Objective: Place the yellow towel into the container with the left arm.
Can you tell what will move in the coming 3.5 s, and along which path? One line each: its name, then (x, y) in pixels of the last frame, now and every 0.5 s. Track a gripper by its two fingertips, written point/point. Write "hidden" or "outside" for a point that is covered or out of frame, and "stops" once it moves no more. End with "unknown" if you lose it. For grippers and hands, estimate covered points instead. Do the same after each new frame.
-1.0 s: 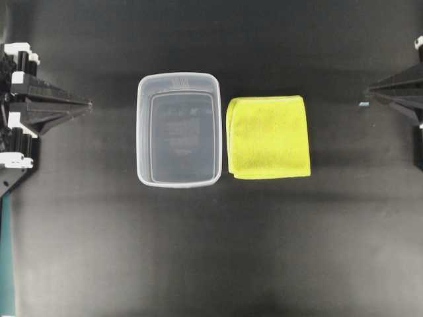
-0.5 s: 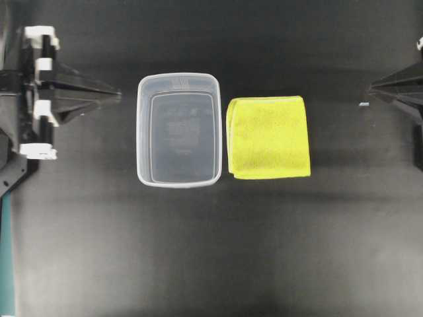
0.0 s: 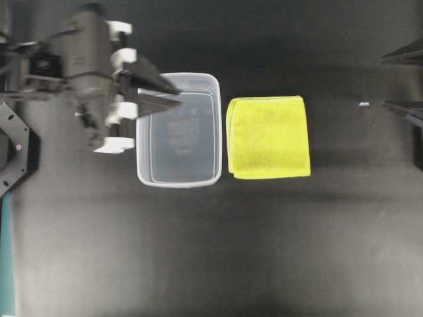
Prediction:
yellow towel: (269, 137) (269, 137) (269, 137) (274, 142) (274, 137) (255, 115) (192, 114) (180, 124)
robot's left gripper: (179, 86)/(179, 102) (248, 74)/(249, 124) (274, 101)/(273, 143) (277, 116)/(275, 153) (278, 137)/(277, 144) (241, 97)/(240, 106) (184, 101)/(183, 109) (172, 113)/(172, 121)
robot's right gripper: (391, 105)/(389, 50) (402, 102)/(399, 47) (415, 98)/(411, 42) (418, 97)/(412, 42) outside/(419, 39) outside outside outside

